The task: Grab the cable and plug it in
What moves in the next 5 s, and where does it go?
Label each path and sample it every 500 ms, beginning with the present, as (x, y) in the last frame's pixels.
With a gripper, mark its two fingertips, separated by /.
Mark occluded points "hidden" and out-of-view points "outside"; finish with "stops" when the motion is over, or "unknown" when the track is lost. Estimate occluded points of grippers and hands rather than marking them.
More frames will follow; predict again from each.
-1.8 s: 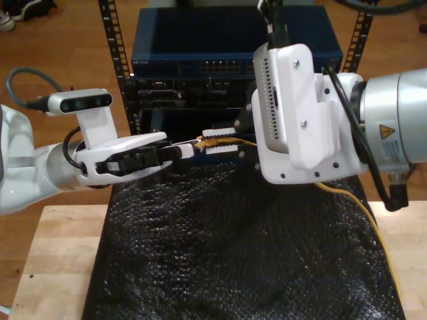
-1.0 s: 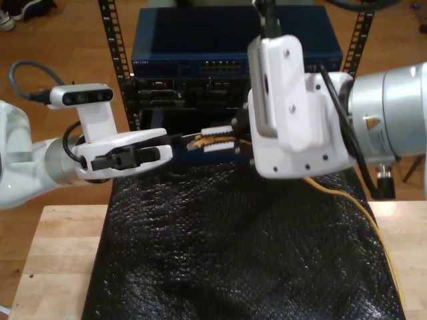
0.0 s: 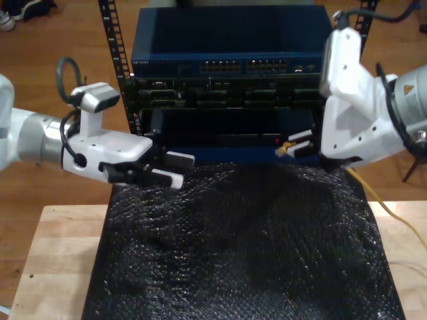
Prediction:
yellow ethernet cable: (360, 180) (371, 193) (378, 204) (379, 211) (379, 215) (379, 219) stops
robot's left gripper: (187, 166)/(175, 182) (152, 209)/(138, 235) (108, 244)/(84, 278) (18, 301)/outside outside outside outside outside outside outside outside
robot's right gripper: (297, 153)/(298, 148) (326, 182)/(326, 178) (334, 199)/(335, 194) (338, 207)/(339, 203) (338, 212)/(339, 207) (339, 215)/(339, 211) stops

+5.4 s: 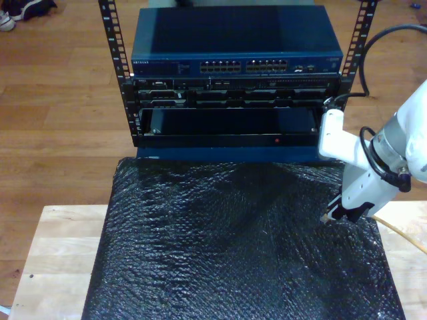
yellow ethernet cable: (379, 220) (379, 221) (379, 215) (371, 200) (366, 197) (368, 192) (372, 179) (378, 171) (378, 175) (377, 182) (376, 186)
robot's right gripper: (339, 217)/(340, 212) (339, 217)/(340, 212) (339, 214)/(340, 209) (329, 194)/(329, 189) (308, 185)/(308, 180) (307, 147)/(307, 141) (301, 135)/(300, 129) (302, 118)/(301, 112) (304, 125)/(303, 119) (297, 135)/(296, 130) (279, 116)/(279, 111)

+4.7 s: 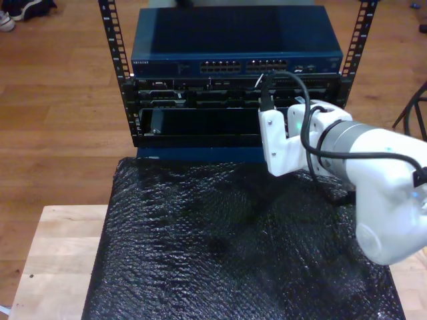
yellow ethernet cable: (376, 185) (376, 187) (376, 188) (377, 188) (383, 184) (389, 181) (387, 182) (381, 183) (374, 181) (371, 181) (369, 181)
robot's right gripper: (286, 124)/(285, 119) (276, 112)/(276, 106) (270, 91)/(270, 85) (275, 92)/(275, 87) (290, 87)/(291, 82) (308, 76)/(309, 73) (307, 86)/(308, 82) (298, 81)/(299, 78) (292, 81)/(293, 77) (288, 80)/(289, 77) (287, 78)/(288, 75)

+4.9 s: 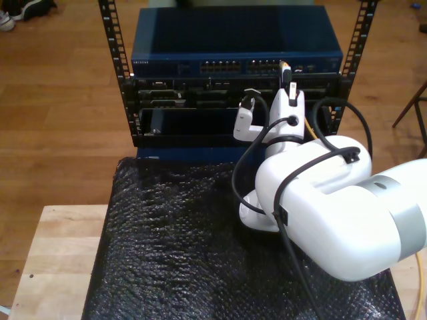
robot's right gripper: (287, 77)/(288, 74) (287, 78)/(288, 75) (288, 78)/(289, 75) (287, 78)/(288, 74) (288, 77)/(289, 74) (287, 76)/(288, 73) (287, 75)/(288, 72) (286, 71)/(287, 68) (292, 72)/(293, 68) (290, 82)/(294, 69) (293, 98)/(298, 78)

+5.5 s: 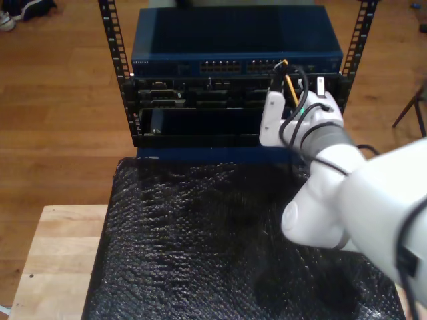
robot's right gripper: (301, 115)/(306, 89) (351, 115)/(354, 80) outside outside outside outside outside outside outside outside outside

